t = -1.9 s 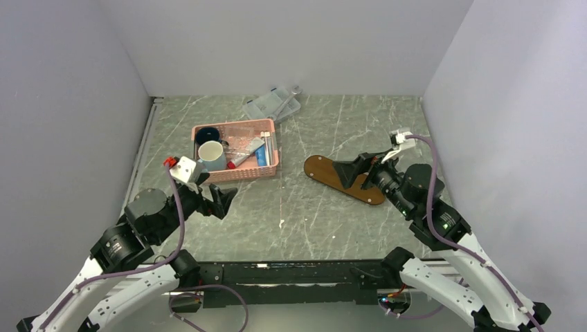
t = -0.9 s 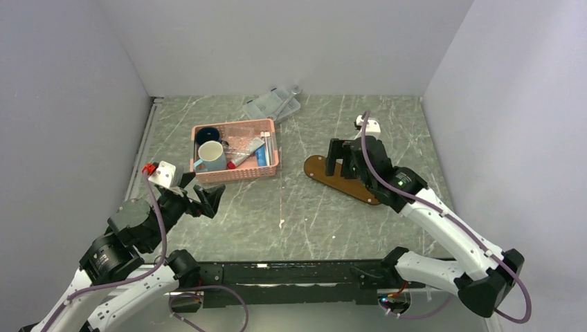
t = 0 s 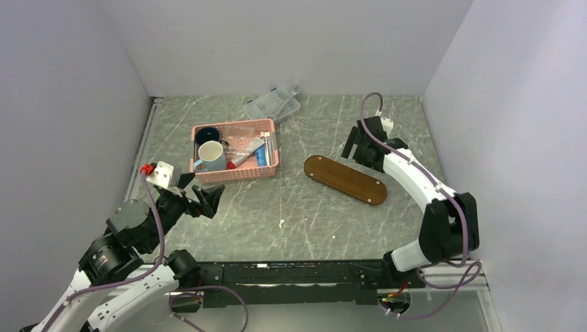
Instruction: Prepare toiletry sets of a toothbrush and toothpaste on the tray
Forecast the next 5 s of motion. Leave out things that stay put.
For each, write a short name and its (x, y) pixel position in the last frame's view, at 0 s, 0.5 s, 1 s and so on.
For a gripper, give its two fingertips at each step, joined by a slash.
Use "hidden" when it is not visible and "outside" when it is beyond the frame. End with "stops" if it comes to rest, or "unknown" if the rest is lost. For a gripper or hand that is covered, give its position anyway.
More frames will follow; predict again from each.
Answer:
oval wooden tray: (345, 180) (345, 180) (345, 180) (342, 183) (337, 191) (332, 199) (332, 199) (331, 201) (327, 207) (323, 217) (323, 217)
robot's right gripper: (348, 155)/(373, 165) (345, 159)/(368, 168) (342, 162)/(365, 170) (337, 165)/(360, 172) (325, 173)/(349, 178) (319, 182)/(343, 186) (314, 176)/(338, 179) (303, 178)/(326, 179) (293, 188)/(316, 187) (284, 204)/(308, 200) (304, 192)/(331, 189)

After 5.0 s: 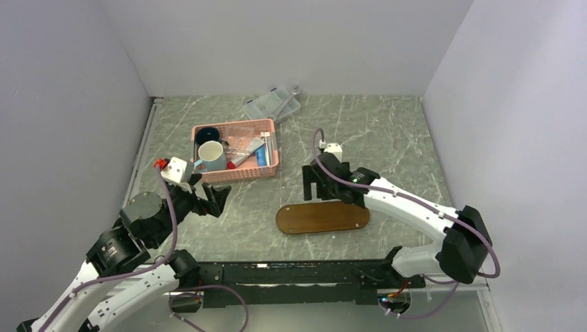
oval wooden tray: (323, 217) (323, 217) (323, 217) (321, 217) (311, 217) (298, 217) stops
robot's left gripper: (202, 174)/(230, 186) (216, 186)/(241, 196) (230, 207)/(254, 213) (236, 210)/(259, 216) (234, 216)/(258, 219) (225, 219)/(250, 218) (221, 218)/(246, 215) (217, 204)/(243, 203) (206, 197)/(232, 200) (203, 198)/(228, 204) (204, 197)/(228, 204)
robot's right gripper: (307, 192)/(334, 189) (344, 199)/(372, 202) (353, 207)/(378, 216) (344, 206)/(369, 215) (334, 212)/(358, 218) (320, 221)/(344, 223) (322, 210)/(348, 212) (307, 179)/(335, 179) (277, 154)/(302, 150) (267, 145)/(287, 142) (269, 144)/(284, 142)

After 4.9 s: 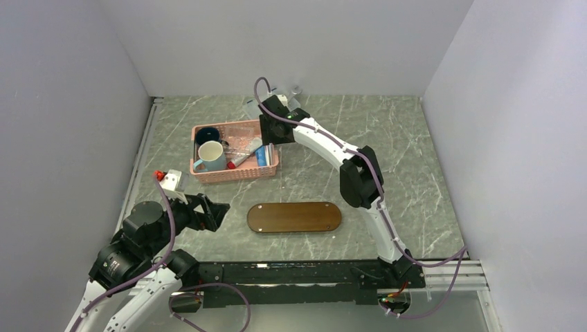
pink plastic basket: (236, 150) (236, 150) (236, 150) (238, 153) (254, 157) (272, 161) (282, 161) (288, 161) stops
light blue mug: (212, 156) (212, 156) (212, 156) (215, 157) (231, 161) (249, 165) (260, 166) (265, 166) stops
dark blue mug: (208, 139) (208, 139) (208, 139) (212, 141) (227, 144) (245, 147) (257, 147) (261, 147) stops
clear acrylic toothbrush holder: (238, 145) (238, 145) (238, 145) (241, 146) (258, 150) (276, 153) (287, 154) (292, 153) stops
white toothpaste tube with red cap: (246, 153) (246, 153) (246, 153) (249, 155) (265, 159) (282, 163) (293, 164) (298, 163) stops
blue toothpaste tube: (260, 154) (260, 154) (260, 154) (263, 156) (279, 162) (296, 166) (307, 168) (312, 167) stops
white toothbrushes: (269, 148) (269, 148) (269, 148) (271, 150) (286, 155) (304, 160) (314, 161) (320, 161) stops
robot's right gripper: (268, 143)/(284, 141) (272, 145)/(281, 144) (274, 146)/(277, 146) (276, 147)/(279, 147) (294, 153)/(297, 153) (312, 158)/(314, 158) (324, 160)/(327, 160) (329, 159)/(332, 159) (329, 158)/(332, 158) (326, 149)/(339, 150) (309, 142)/(325, 142)

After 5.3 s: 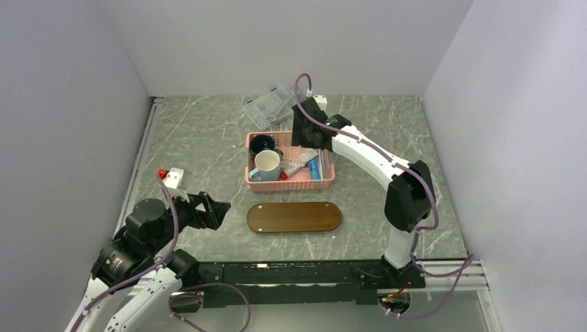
clear acrylic toothbrush holder: (293, 153) (293, 153) (293, 153) (293, 153) (295, 152) (297, 151) (299, 149) (304, 142) (313, 142) (318, 158) (318, 180)
robot's right gripper: (296, 142)/(312, 143) (288, 147)/(301, 149) (286, 150)/(298, 152) (286, 152)/(296, 154) (291, 153)/(293, 154) (293, 153)/(295, 153) (298, 150)/(300, 150) (303, 144)/(305, 144) (312, 141)/(314, 141) (320, 152)/(323, 152) (319, 185)/(321, 184)

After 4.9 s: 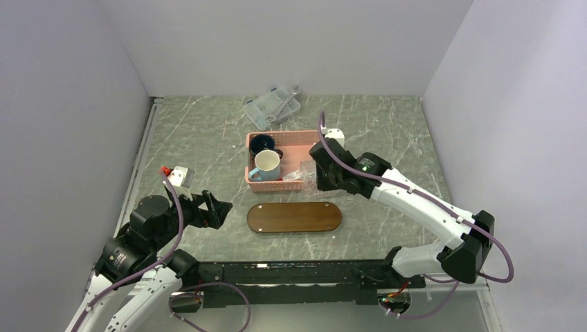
clear acrylic toothbrush holder: (318, 178) (316, 196) (308, 208) (301, 213) (295, 212) stops
robot's right gripper: (320, 181)/(322, 181) (318, 197)/(321, 197) (307, 209)/(310, 209) (299, 215)/(301, 215) (293, 215)/(295, 214) (292, 211)/(294, 211) (292, 211)/(295, 211) (293, 212)/(295, 211) stops

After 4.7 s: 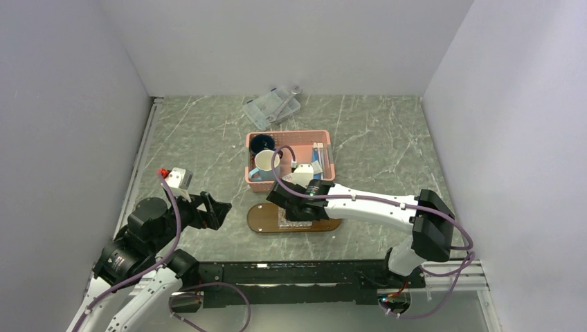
robot's right gripper: (293, 212)/(297, 212) (293, 211)/(301, 211) (293, 205)/(303, 206) (284, 186)/(297, 185) (281, 163)/(294, 162) (278, 148)/(290, 147) (273, 148)/(285, 147) (272, 154)/(283, 153) (273, 161)/(280, 160) (277, 163)/(280, 162) (280, 159)/(283, 158)

